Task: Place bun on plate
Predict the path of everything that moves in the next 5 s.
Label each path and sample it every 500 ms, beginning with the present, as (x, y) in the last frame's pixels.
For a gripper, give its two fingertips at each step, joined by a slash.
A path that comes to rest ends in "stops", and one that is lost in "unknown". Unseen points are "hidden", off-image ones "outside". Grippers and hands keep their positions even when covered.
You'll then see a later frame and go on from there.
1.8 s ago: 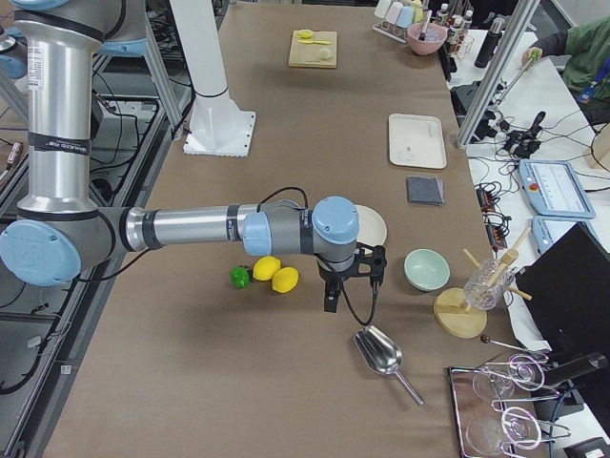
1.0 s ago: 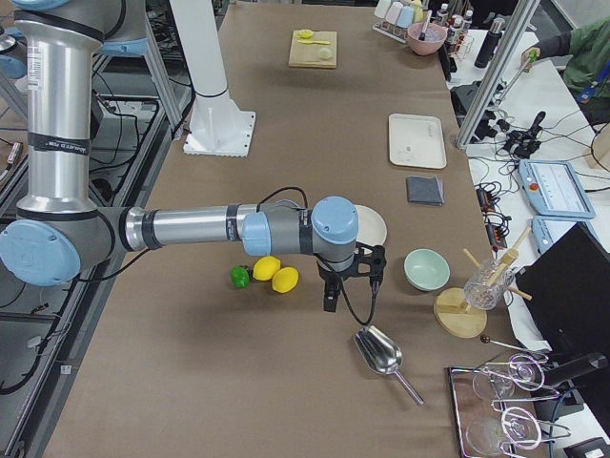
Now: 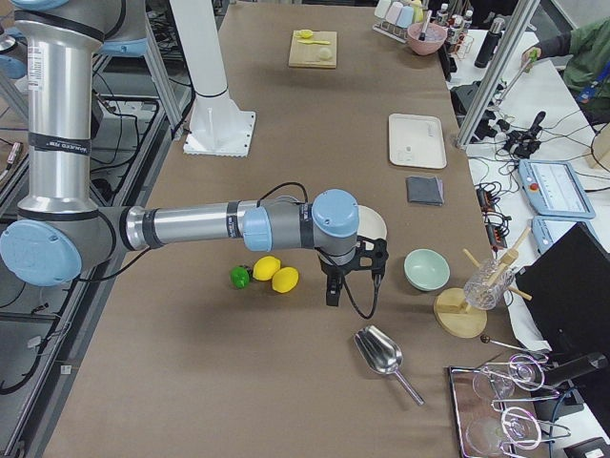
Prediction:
robot's right gripper: (339, 266)/(335, 300) (338, 267)/(333, 300) (337, 267)/(332, 300) (337, 266)/(333, 299) (337, 266)/(333, 299) (339, 253)/(337, 285) (344, 237)/(342, 265) (347, 230)/(345, 254) (350, 239)/(349, 263) (349, 238)/(349, 259) (348, 247)/(348, 250)

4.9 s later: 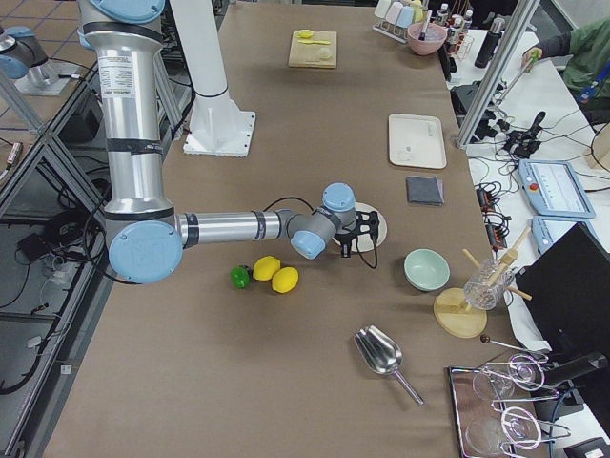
round cream plate: (358, 227) (356, 193) (353, 160) (340, 140) (328, 123) (323, 124) (320, 127) (318, 130) stops
robot's left gripper: outside outside outside/(346, 3) (339, 19)/(340, 27) (332, 36)/(332, 44) (331, 40)/(329, 48) (329, 43)/(327, 52) (328, 44)/(326, 53) (328, 44)/(325, 53) (326, 47)/(324, 55) (325, 51)/(323, 57)
robot's right gripper: (348, 246)/(348, 253) (352, 236)/(352, 238) (350, 182)/(350, 183) (337, 152)/(337, 153) (323, 139)/(323, 140) (319, 139)/(319, 140) (316, 144)/(316, 145) (314, 144)/(314, 145) (316, 136)/(314, 147) (325, 125)/(321, 143) (331, 122)/(326, 140)

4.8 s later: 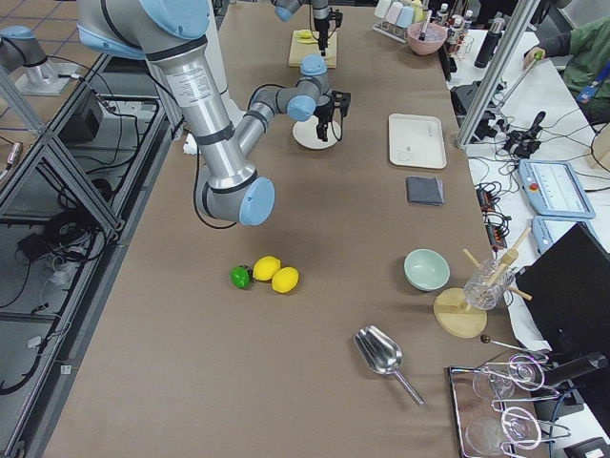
small pale bun: (325, 53) hidden hidden hidden (352, 54) (337, 84) (323, 111) (316, 128) (314, 134) stops
robot's left gripper: (325, 49)/(323, 56) (325, 53)/(324, 56) (325, 54)/(325, 55) (338, 50)/(337, 52) (352, 57)/(352, 59) (340, 84)/(341, 86) (320, 113)/(321, 116) (314, 131)/(314, 134) (313, 130)/(313, 137) (319, 116)/(319, 127) (354, 77)/(353, 89)
robot's right gripper: (329, 124)/(324, 142) (332, 120)/(327, 138) (343, 117)/(337, 136) (349, 129)/(344, 147) (347, 167)/(346, 187) (357, 223)/(361, 249) (354, 260)/(359, 292) (350, 266)/(353, 299) (351, 264)/(355, 297) (352, 263)/(355, 296) (347, 264)/(349, 298)

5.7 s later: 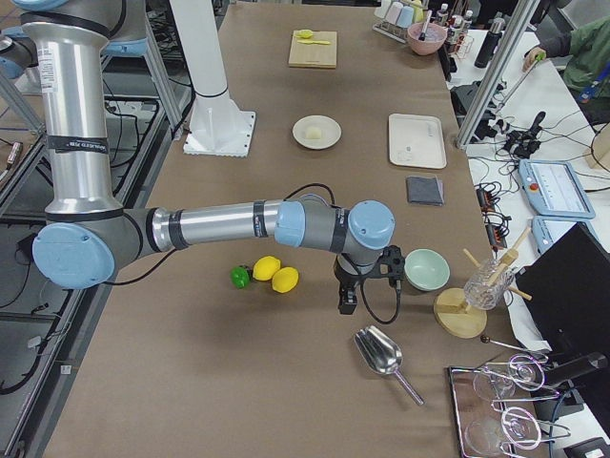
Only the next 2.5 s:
robot's left gripper: (378, 1)/(378, 13) outside outside outside stops
robot's right gripper: (341, 273)/(343, 306) (342, 275)/(343, 309) (336, 287)/(335, 322) (337, 288)/(336, 322) stops

